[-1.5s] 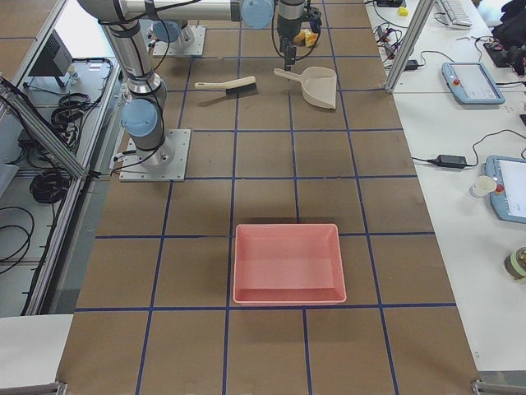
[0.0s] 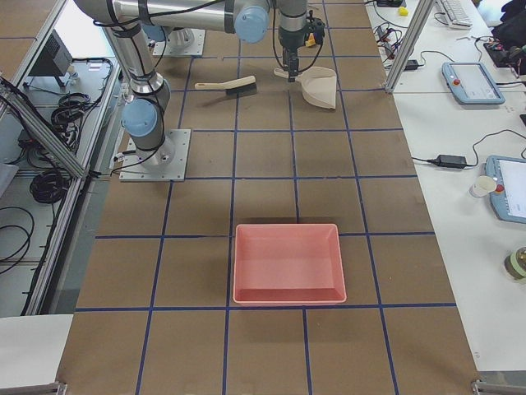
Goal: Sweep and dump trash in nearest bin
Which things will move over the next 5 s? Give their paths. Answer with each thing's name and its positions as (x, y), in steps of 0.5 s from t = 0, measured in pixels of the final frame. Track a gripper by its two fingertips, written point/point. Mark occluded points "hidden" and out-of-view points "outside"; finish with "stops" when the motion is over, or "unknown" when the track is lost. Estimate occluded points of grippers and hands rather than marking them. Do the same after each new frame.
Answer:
beige dustpan: (313, 85) (313, 85) (313, 85) (317, 79) (319, 66) (314, 44) (310, 21) (303, 11) (296, 7) (293, 7) (295, 11)
robot's left gripper: (286, 61)/(285, 71) (282, 70)/(281, 79) (280, 75)/(279, 82) (282, 74)/(281, 78) (286, 54)/(286, 58) (284, 16)/(283, 20) outside outside outside outside outside
robot's right gripper: (289, 63)/(292, 81) (289, 65)/(292, 83) (288, 64)/(291, 82) (287, 64)/(290, 82) (284, 58)/(288, 76) (267, 45)/(272, 62) (249, 49)/(255, 65) (235, 58)/(239, 74) (222, 64)/(226, 79) (216, 73)/(221, 88) (213, 79)/(218, 93)

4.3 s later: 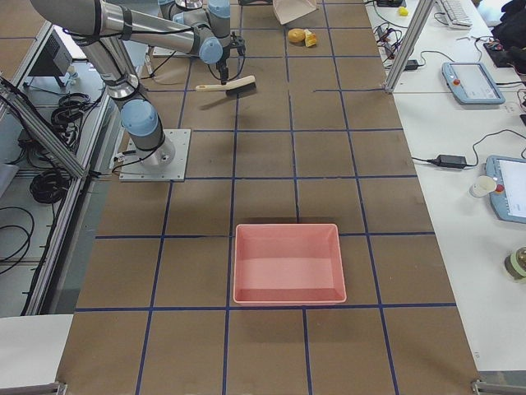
beige dustpan: (293, 5) (294, 9) (296, 13) (297, 17) (298, 19) stops
beige hand brush with black bristles: (231, 86) (231, 86) (231, 86) (231, 86) (234, 82) (237, 79) (241, 76) (262, 65) (285, 54) (299, 45) (301, 41)
robot's right gripper: (219, 69)/(223, 84) (214, 77)/(219, 91) (211, 79)/(216, 93) (208, 78)/(213, 93) (207, 81)/(211, 95) (209, 87)/(210, 91) (216, 80)/(218, 85) (242, 66)/(243, 70) (264, 55)/(265, 59) (280, 43)/(281, 47) (280, 39)/(281, 43)

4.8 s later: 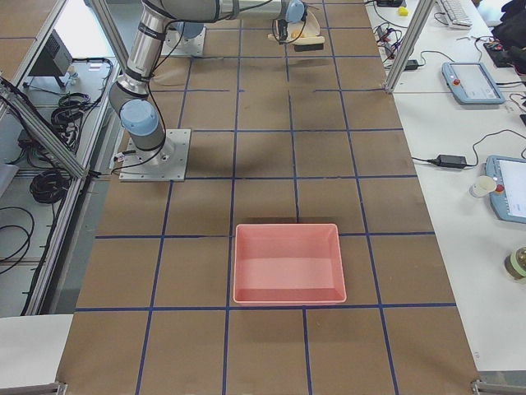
beige dustpan: (298, 21) (298, 21) (298, 21) (298, 21) (298, 21) (298, 21) (300, 20) (301, 19) (305, 11) hidden hidden
beige hand brush with black bristles: (302, 42) (300, 40) (297, 37) (292, 29) (287, 22) (288, 23) (292, 30) (296, 36) (284, 45) (274, 53) (266, 61)
round orange food piece: (297, 35) hidden hidden hidden (293, 29) (294, 28) (295, 25) (297, 23) (300, 14) hidden hidden
yellow sponge piece: hidden hidden hidden hidden (306, 30) (307, 29) (309, 28) (310, 26) (315, 15) hidden hidden
small bread piece: hidden hidden hidden hidden (303, 26) (304, 25) (306, 22) (308, 20) (311, 10) hidden hidden
robot's left gripper: outside outside outside outside outside outside/(282, 0) (287, 1)/(282, 1) (287, 1)/(282, 2) outside outside outside
robot's right gripper: (280, 40)/(281, 44) (281, 38)/(281, 42) (277, 37)/(277, 41) (271, 29)/(272, 32) (267, 19)/(267, 23) (264, 15)/(264, 19) (274, 19)/(274, 22) (276, 31)/(276, 35) (264, 40)/(264, 44) (250, 50)/(250, 53) (244, 60)/(244, 64)

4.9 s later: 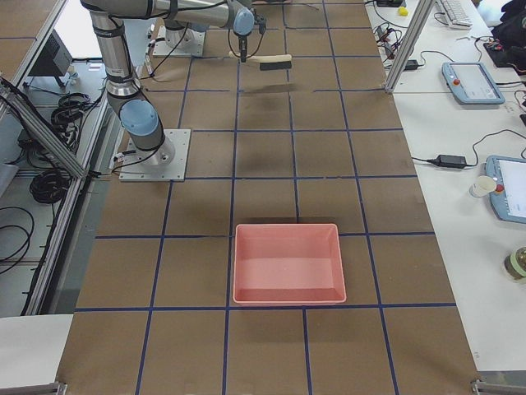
beige hand brush with black bristles: (266, 60) (267, 71) (268, 81) (264, 81) (260, 81) (255, 80) (252, 80) stops
robot's right gripper: (243, 58)/(244, 62) (244, 74)/(245, 78) (246, 78)/(245, 82) (244, 77)/(244, 81) (239, 77)/(239, 81) (233, 75)/(232, 80) (229, 76)/(229, 80) (230, 78)/(230, 82) (230, 79)/(230, 83) (230, 78)/(230, 83) (232, 74)/(232, 84)

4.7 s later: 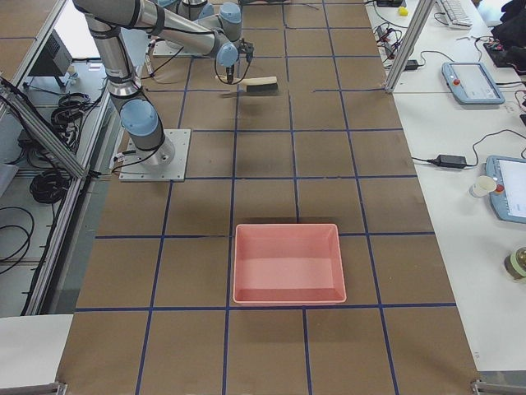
beige dustpan: hidden hidden hidden hidden hidden (323, 7) (324, 23) (325, 38) (325, 53) (324, 63) (322, 74)
robot's left gripper: outside outside outside outside outside outside (285, 6)/(283, 8) (285, 23)/(284, 26) (289, 42)/(288, 45) (287, 58)/(286, 62) (288, 66)/(287, 70)
robot's right gripper: (230, 78)/(230, 83) (235, 70)/(234, 83) (255, 61)/(253, 76) (281, 55)/(277, 71) (293, 46)/(290, 61) (295, 50)/(292, 65) (297, 59)/(297, 74) stops

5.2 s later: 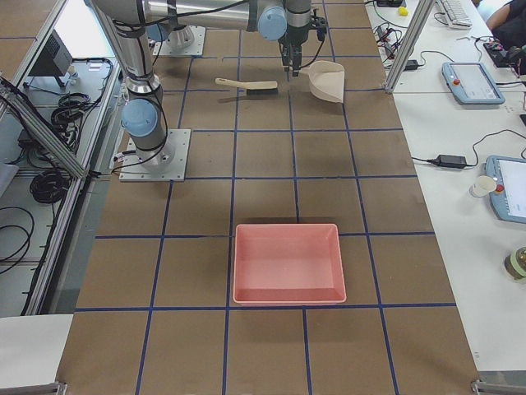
beige dustpan: (321, 79) (319, 82) (317, 85) (316, 87) stops
robot's left gripper: (288, 68)/(287, 72) (286, 70)/(285, 74) (284, 73)/(284, 77) (281, 76)/(280, 80) (284, 67)/(282, 77) (289, 38)/(290, 47) (276, 0)/(276, 10) outside outside outside outside
robot's right gripper: (294, 60)/(295, 75) (294, 60)/(295, 76) (294, 60)/(295, 76) (294, 62)/(295, 77) (296, 71)/(297, 87) (296, 73)/(297, 89) (286, 60)/(288, 75) (284, 58)/(286, 73) (288, 58)/(290, 73) (295, 58)/(297, 73) (296, 58)/(298, 74)

